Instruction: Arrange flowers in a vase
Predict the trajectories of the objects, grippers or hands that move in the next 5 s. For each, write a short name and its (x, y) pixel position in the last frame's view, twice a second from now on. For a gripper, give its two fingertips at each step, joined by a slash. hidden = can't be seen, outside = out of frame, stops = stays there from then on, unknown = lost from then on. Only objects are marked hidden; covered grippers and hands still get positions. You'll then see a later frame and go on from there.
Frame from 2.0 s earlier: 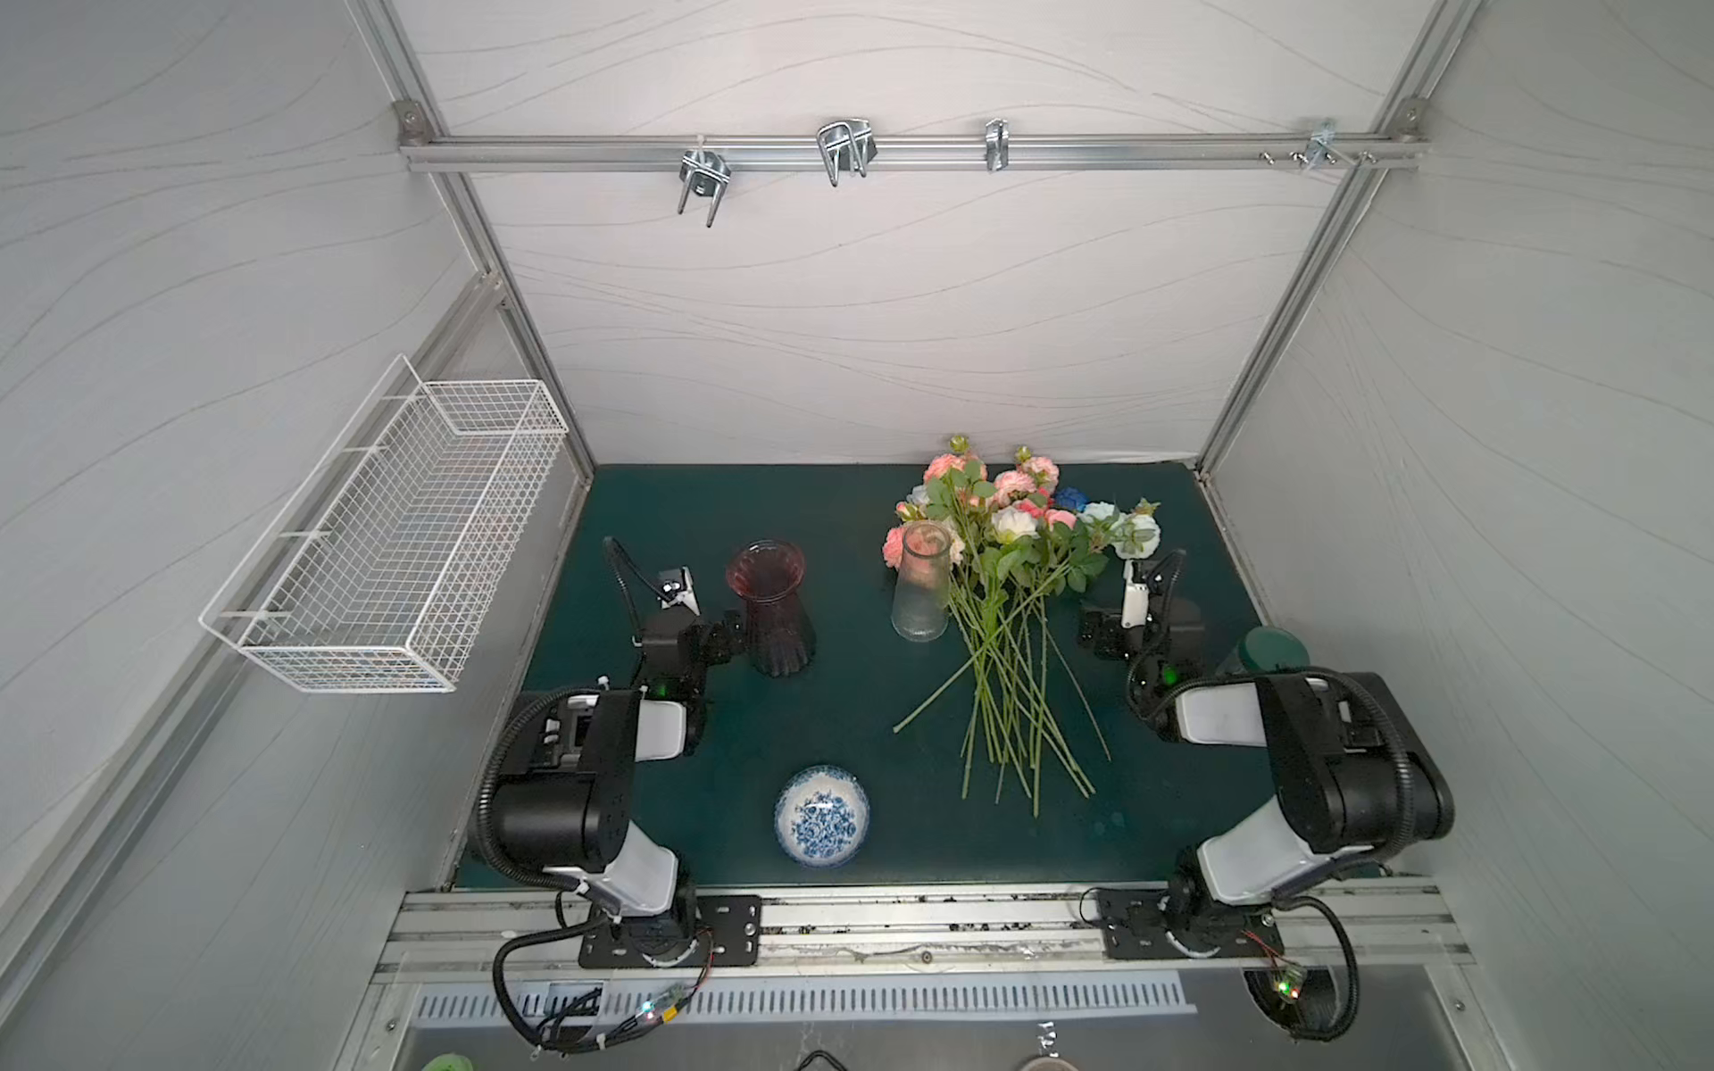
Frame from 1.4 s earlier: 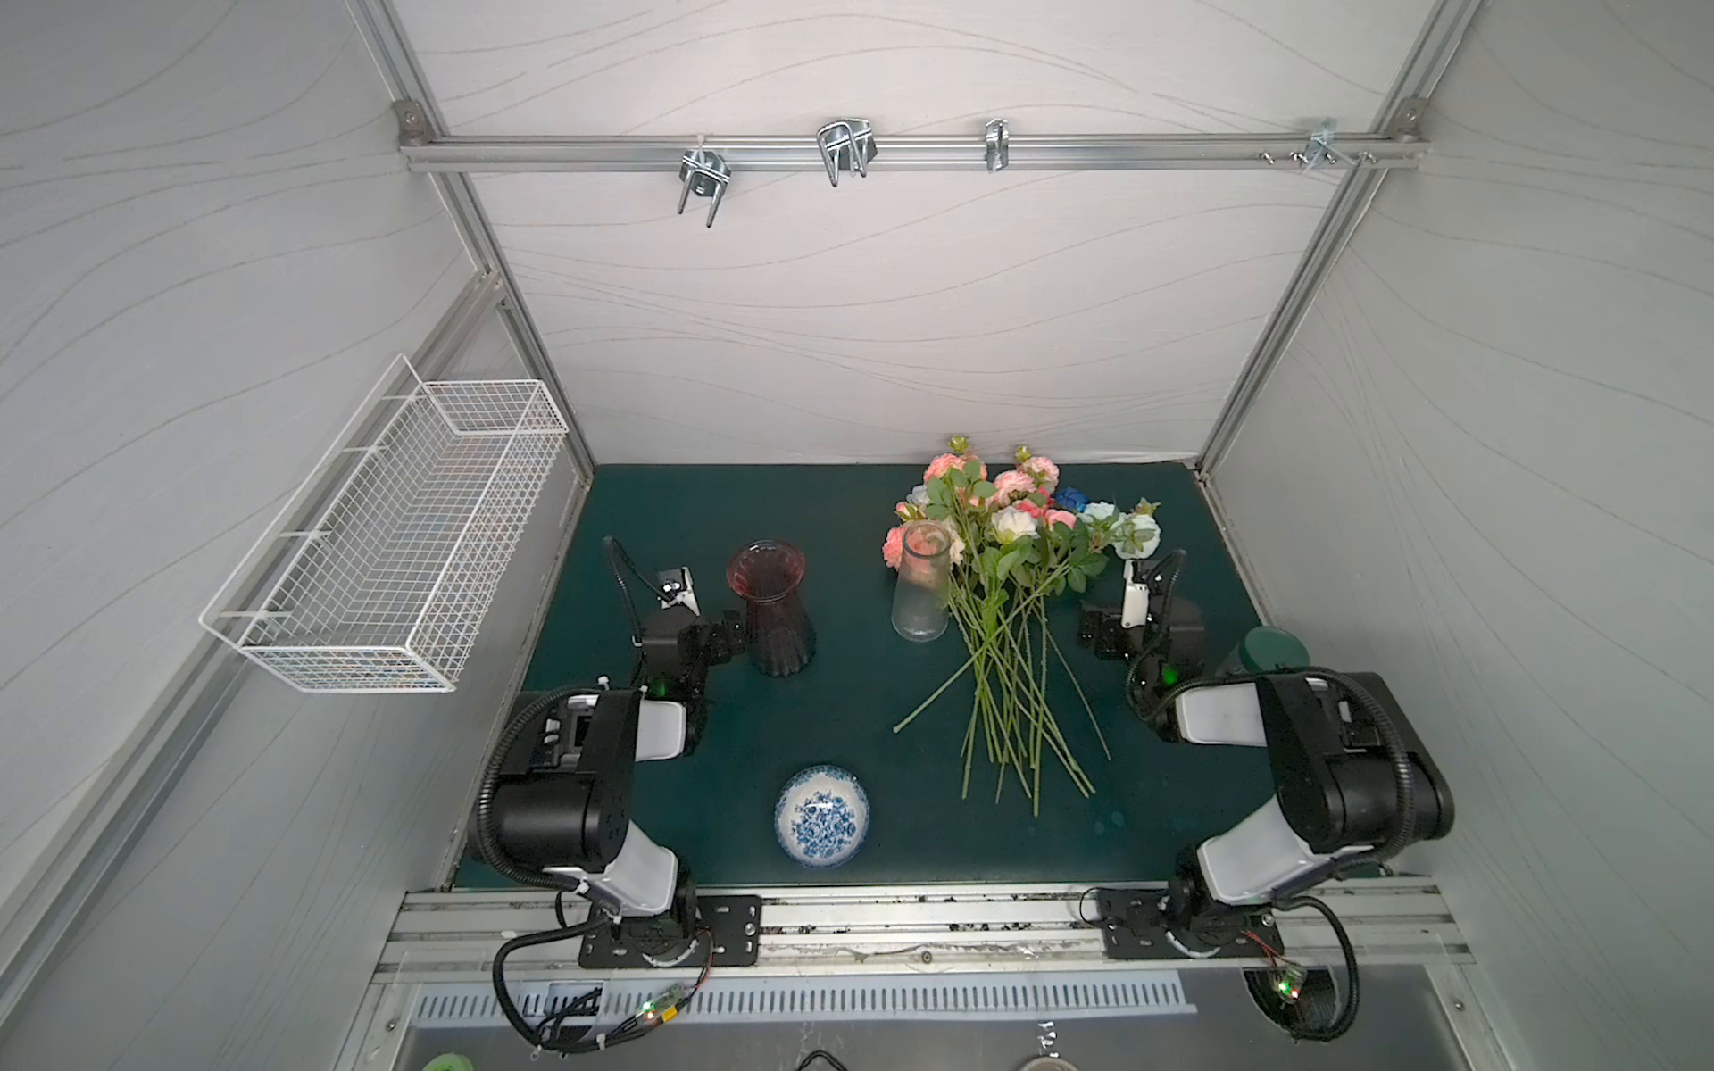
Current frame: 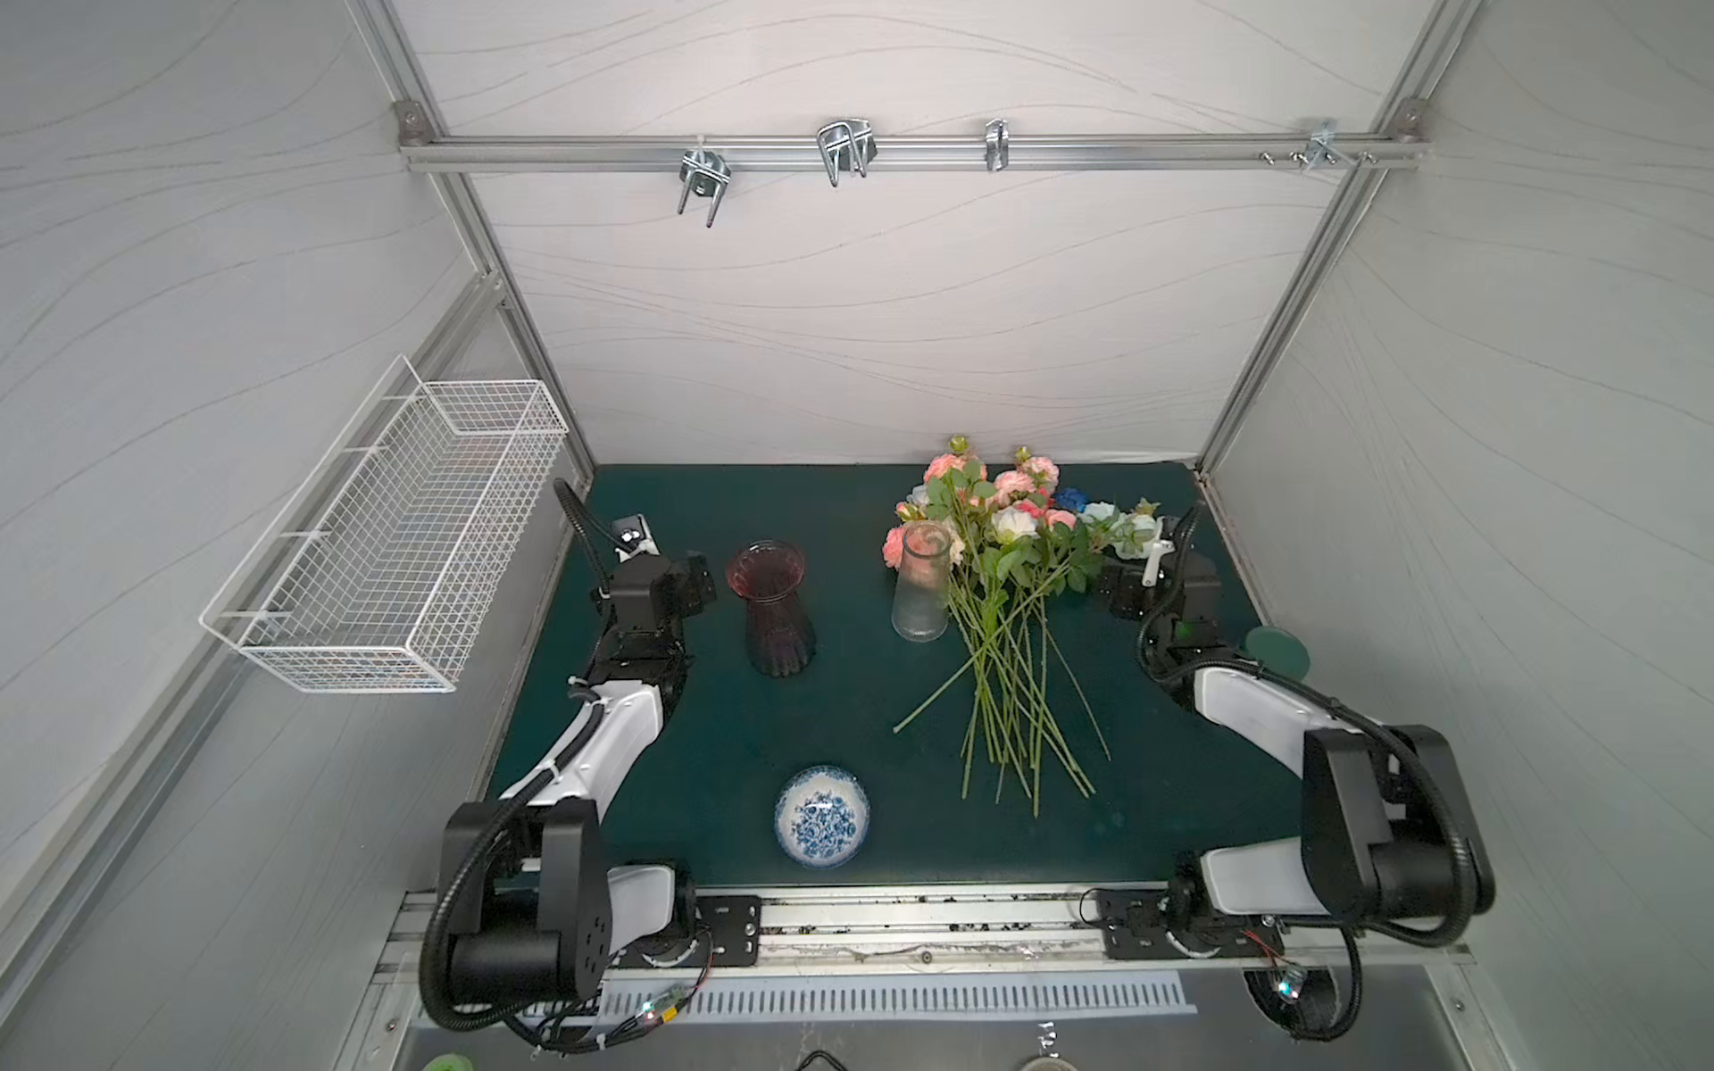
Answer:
dark red glass vase: (771, 610) (771, 610) (772, 610) (774, 610) (794, 613) (837, 639) (860, 675) stops
left gripper: (712, 581)/(702, 560) (669, 560)/(632, 530) (717, 551)/(694, 525) (748, 596)/(736, 565) (768, 596)/(761, 572) (818, 620)/(817, 599) (835, 640)/(835, 621) (845, 640)/(845, 622) (858, 633)/(853, 593) (834, 635)/(831, 593) (811, 638)/(811, 598)
right gripper: (1095, 589)/(1103, 570) (1114, 581)/(1136, 554) (1069, 585)/(1092, 551) (1064, 593)/(1086, 556) (1065, 597)/(1085, 559) (1066, 597)/(1085, 560) (1066, 599)/(1085, 560) (1052, 611)/(1066, 576) (1043, 632)/(1052, 599) (1007, 624)/(1012, 598) (983, 615)/(986, 597)

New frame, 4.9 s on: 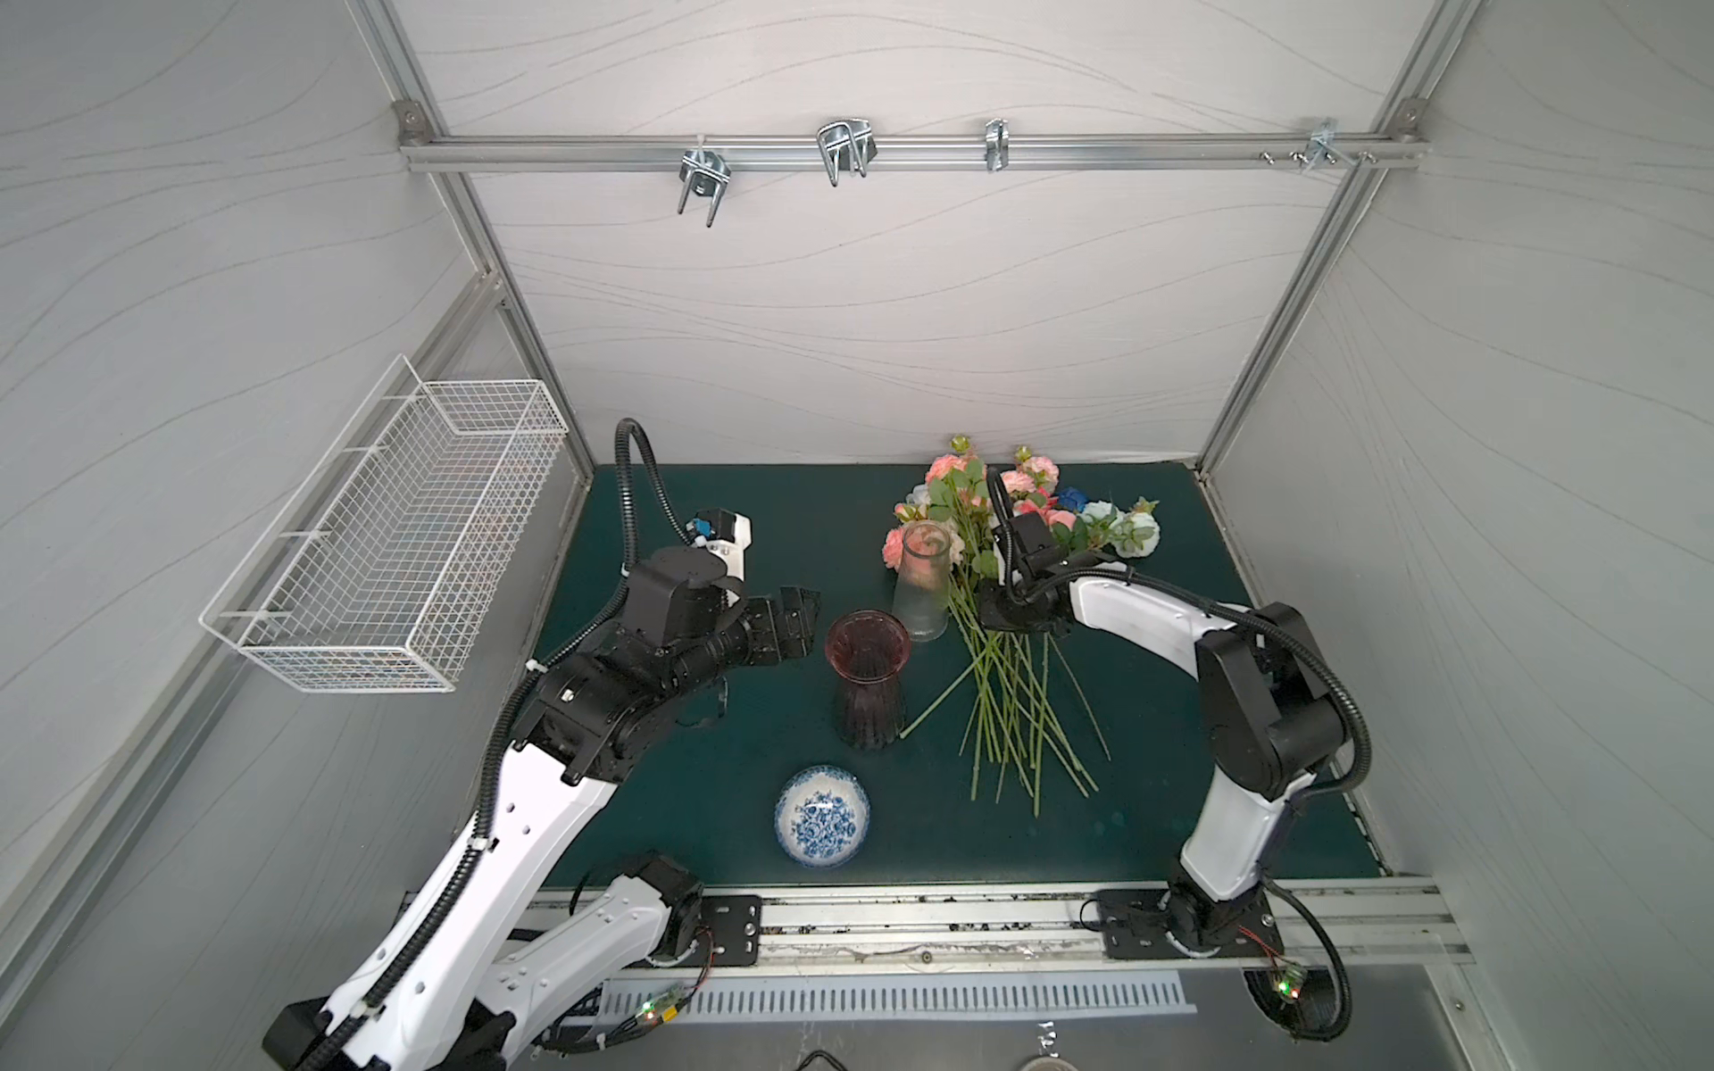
white rose: (1012, 621) (1004, 611) (967, 555) (900, 480) (837, 459) (827, 539) (820, 576) stops
left gripper: (811, 637)/(811, 597) (809, 641)/(809, 599) (792, 655)/(794, 608) (770, 675)/(774, 621) (753, 690)/(761, 634) (758, 691)/(764, 636) (762, 688)/(768, 634) (754, 685)/(757, 629) stops
right gripper: (977, 616)/(980, 594) (999, 614)/(1001, 603) (965, 570)/(968, 562) (886, 507)/(889, 499) (821, 482)/(823, 474) (843, 572)/(844, 551) (911, 617)/(930, 584) (1011, 626)/(1024, 598) (1006, 629)/(1013, 604) (987, 602)/(992, 581) (975, 578)/(977, 564)

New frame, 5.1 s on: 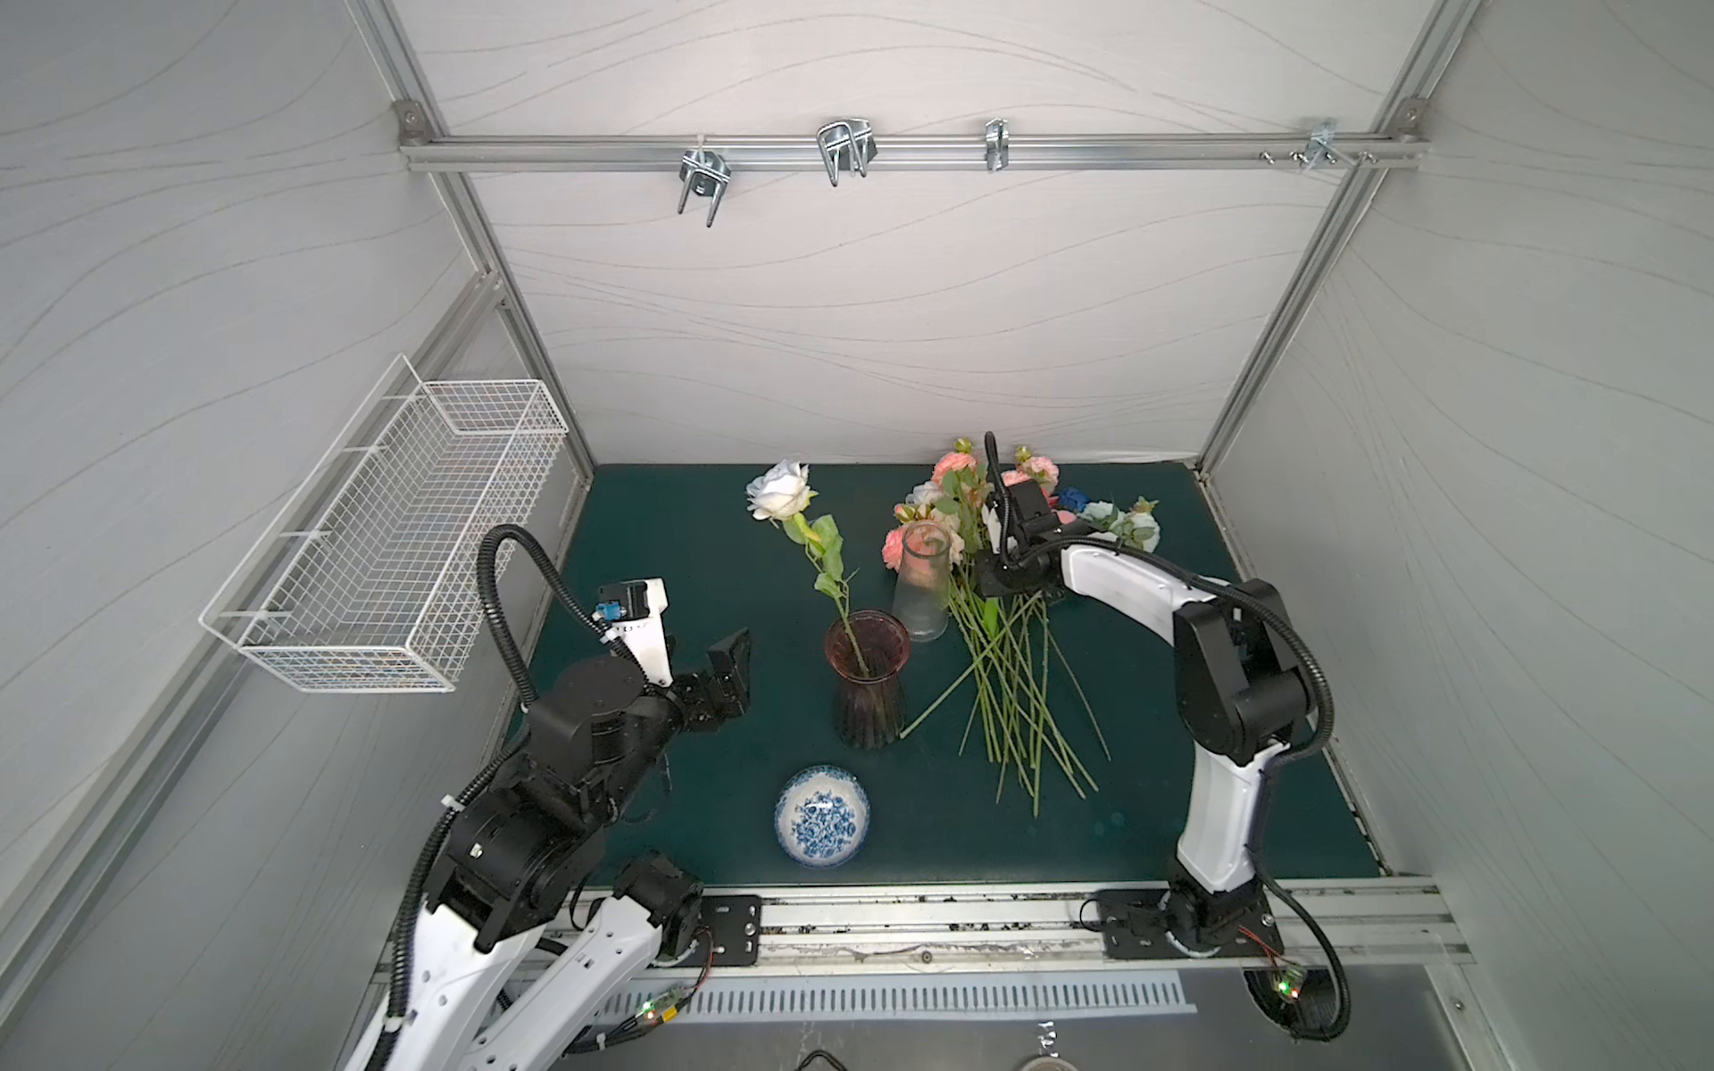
peach flower stem with two blooms and a bud: (980, 581) (997, 480) (999, 296) (824, 324) (784, 479) (744, 517) stops
pale blue flower stem with two blooms: (1045, 600) (1045, 600) (1045, 600) (1045, 600) (1045, 600) (1045, 600) (1045, 600) (1045, 600) (1045, 599) (1055, 580) (1117, 470)
right gripper: (977, 576)/(980, 565) (1004, 530)/(1008, 519) (1004, 425)/(1010, 414) (859, 450)/(862, 442) (831, 573)/(834, 562) (945, 584)/(975, 558) (1016, 626)/(1028, 599) (1013, 634)/(1019, 610) (1007, 630)/(1012, 610) (1015, 614)/(1018, 603) (1058, 558)/(1063, 547)

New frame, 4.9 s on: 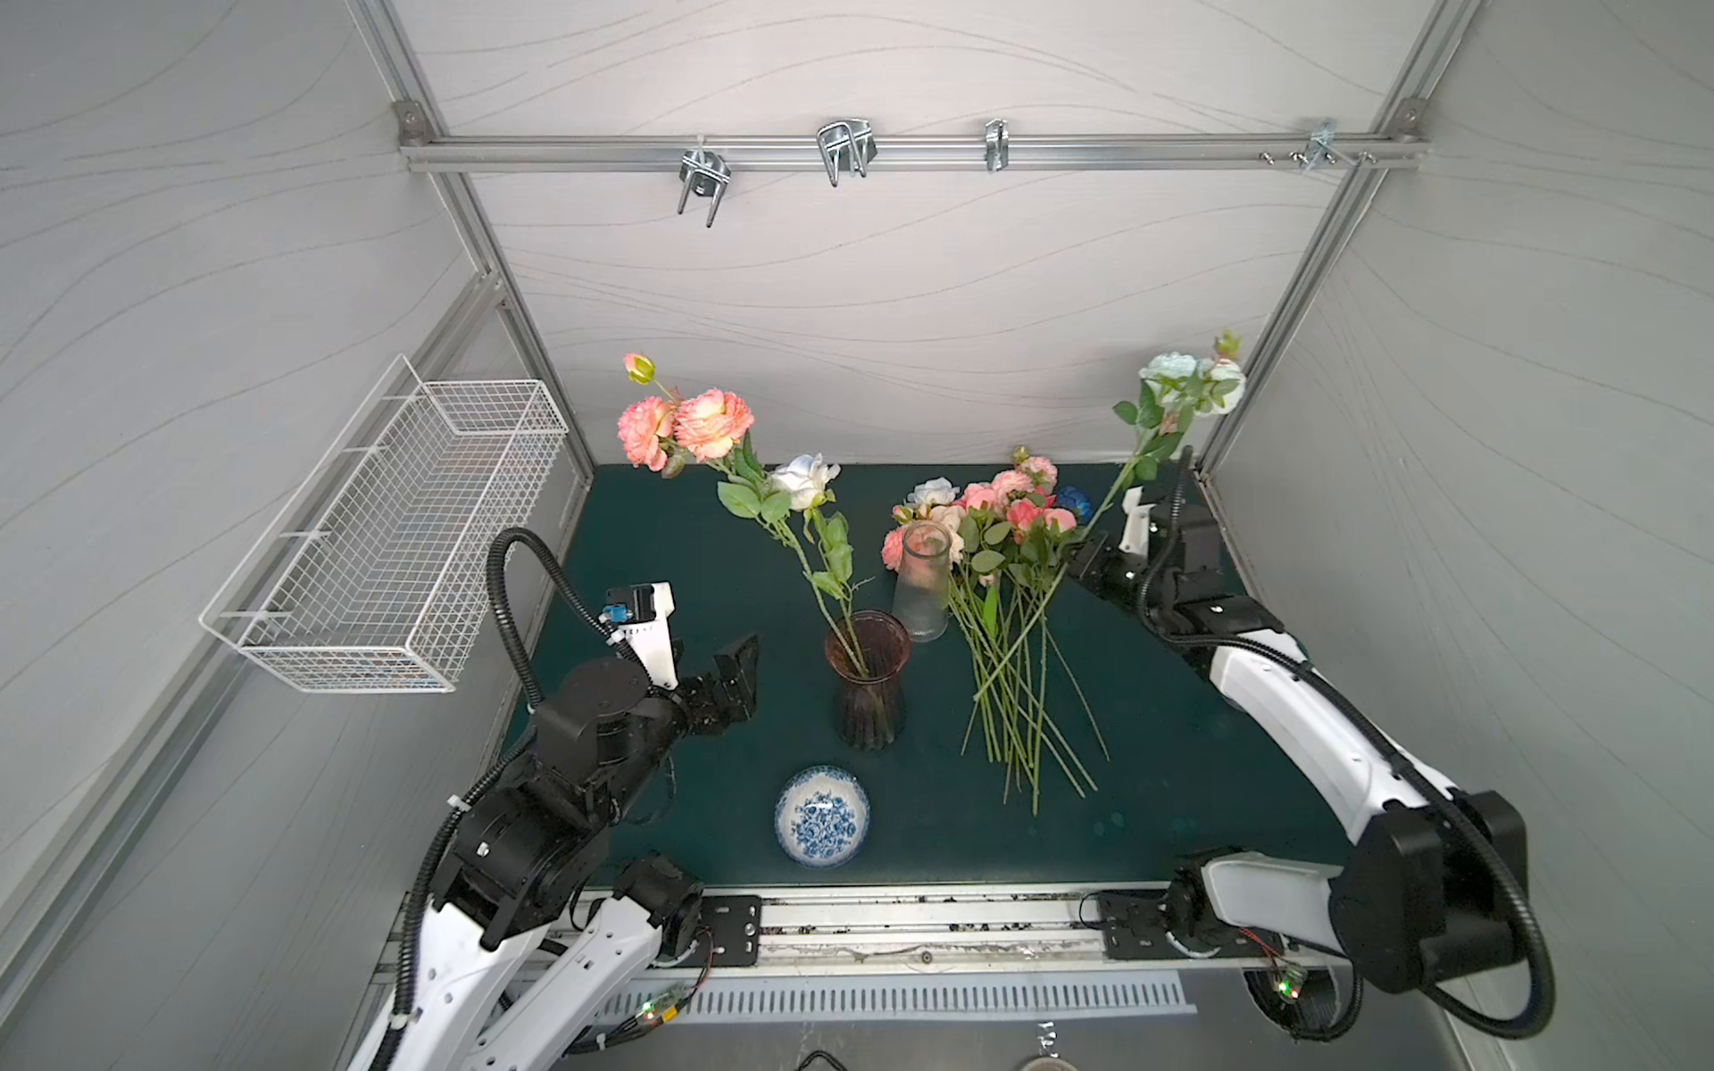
pale blue flower stem with two blooms: (1122, 490) (1086, 338) (1009, 306) (886, 412) (793, 490) stops
pale pink rose: (1047, 627) (1047, 627) (1047, 627) (1047, 627) (1047, 627) (1047, 627) (1047, 627) (1048, 626) (1064, 619) (1080, 611) (1077, 584)
coral pink rose: (1053, 619) (1053, 619) (1053, 619) (1053, 619) (1053, 619) (1053, 619) (1053, 619) (1053, 618) (1053, 609) (1053, 601) (1048, 583)
right gripper: (1069, 568)/(1074, 557) (986, 496)/(992, 485) (923, 493)/(931, 481) (882, 568)/(894, 552) (869, 620)/(902, 588) (1010, 616)/(1022, 587) (1040, 638)/(1047, 613) (1034, 641)/(1040, 623) (1044, 624)/(1048, 610) (1054, 607)/(1057, 596) (1049, 589)/(1051, 578)

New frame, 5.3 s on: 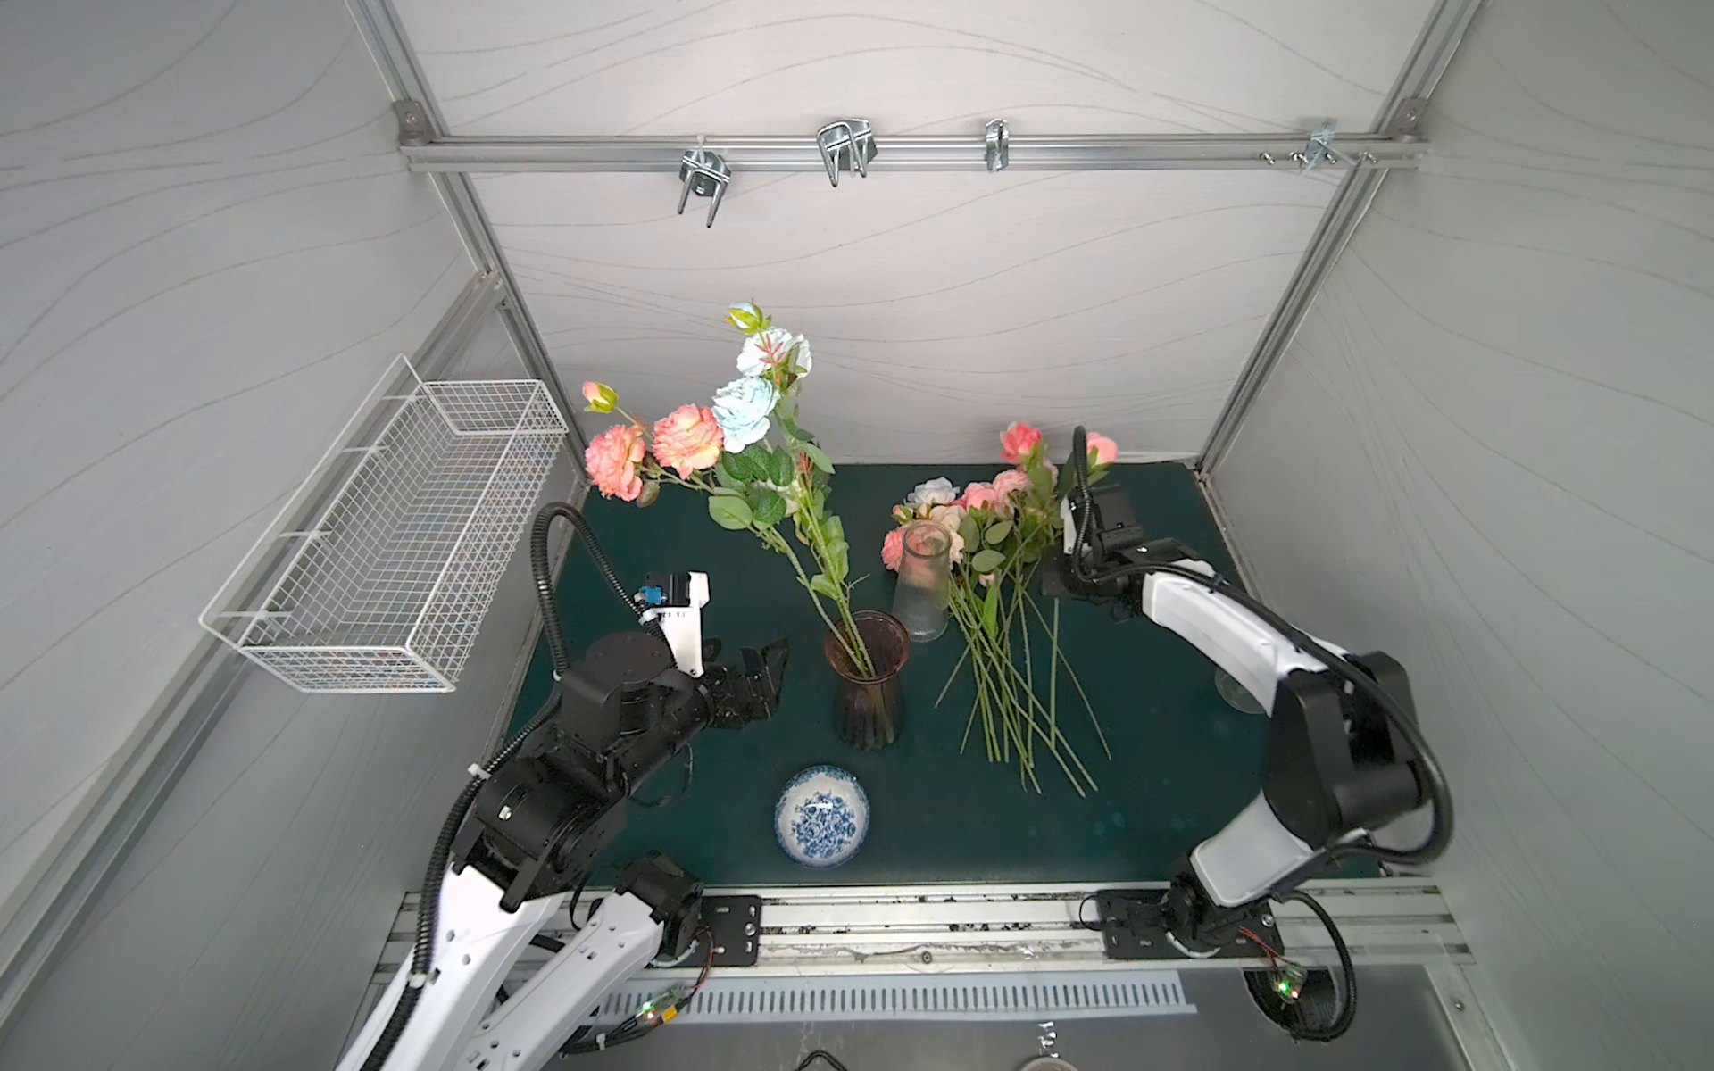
pale pink rose: (1074, 568) (1070, 622) (1070, 624) (1069, 624) (1076, 575) (1088, 509) (1098, 423) (992, 402) (875, 492) (910, 549) (956, 568)
coral pink rose: (1045, 573) (1049, 606) (1053, 608) (1053, 608) (1053, 595) (1056, 592) (1071, 637) stops
right gripper: (1045, 578)/(1047, 568) (1046, 610)/(1051, 590) (1043, 600)/(1048, 580) (1033, 597)/(1036, 584) (1054, 577)/(1058, 566) (1081, 544)/(1086, 533) (1071, 485)/(1077, 474) (967, 473)/(971, 463) (890, 533)/(898, 520) (945, 624)/(969, 594) (1053, 640)/(1061, 613)

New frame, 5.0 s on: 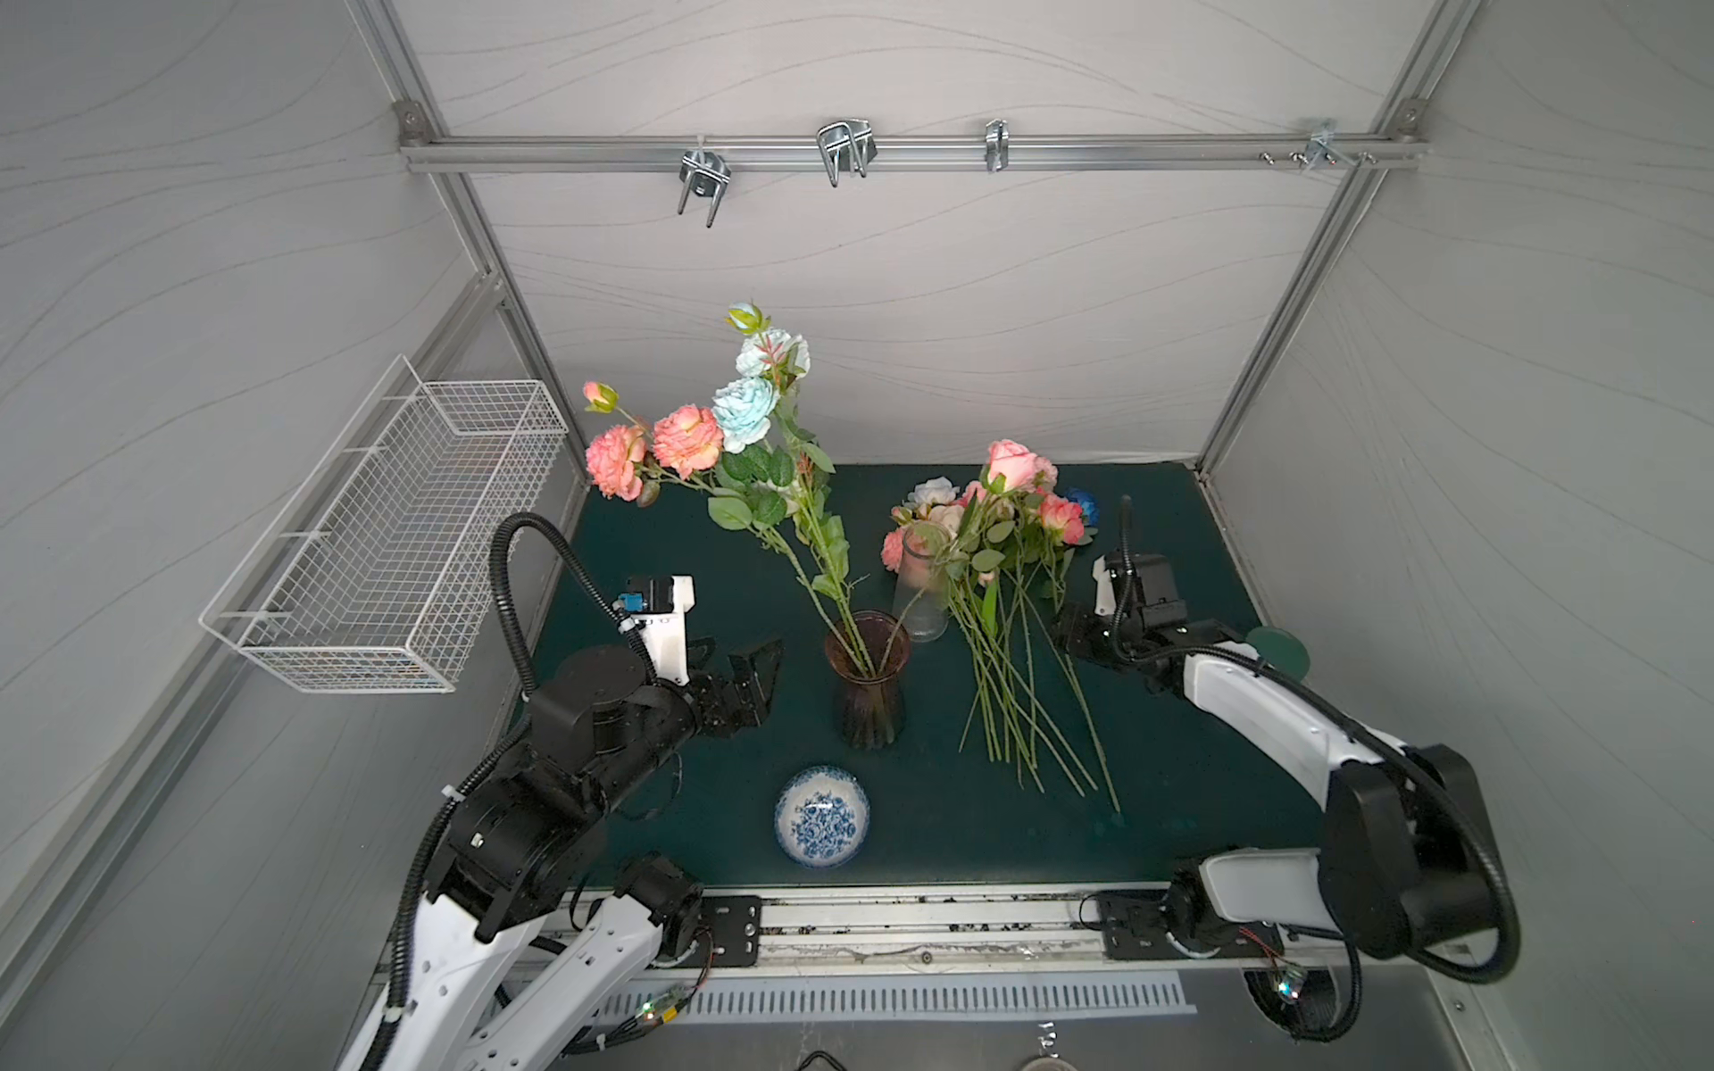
coral pink rose: (1071, 637) (1071, 637) (1066, 636) (1067, 621) (1114, 568) (1122, 506) (1011, 519) (914, 530) (868, 514) (825, 447) (921, 434)
left gripper: (769, 699)/(779, 643) (768, 702)/(781, 645) (766, 702)/(779, 645) (766, 702)/(780, 645) (769, 707)/(785, 645) (828, 675)/(825, 653) (851, 655)/(852, 638) (879, 644)/(881, 630) (908, 647)/(905, 635) (879, 594)/(876, 583) (897, 549)/(889, 538)
right gripper: (1053, 640)/(1061, 613) (1043, 609)/(1048, 588) (1039, 606)/(1043, 589) (1056, 610)/(1058, 599) (1098, 568)/(1101, 557) (1079, 538)/(1085, 530) (980, 568)/(983, 560) (893, 586)/(896, 578) (885, 573)/(894, 555) (990, 609)/(1023, 550) (1119, 629)/(1146, 570)

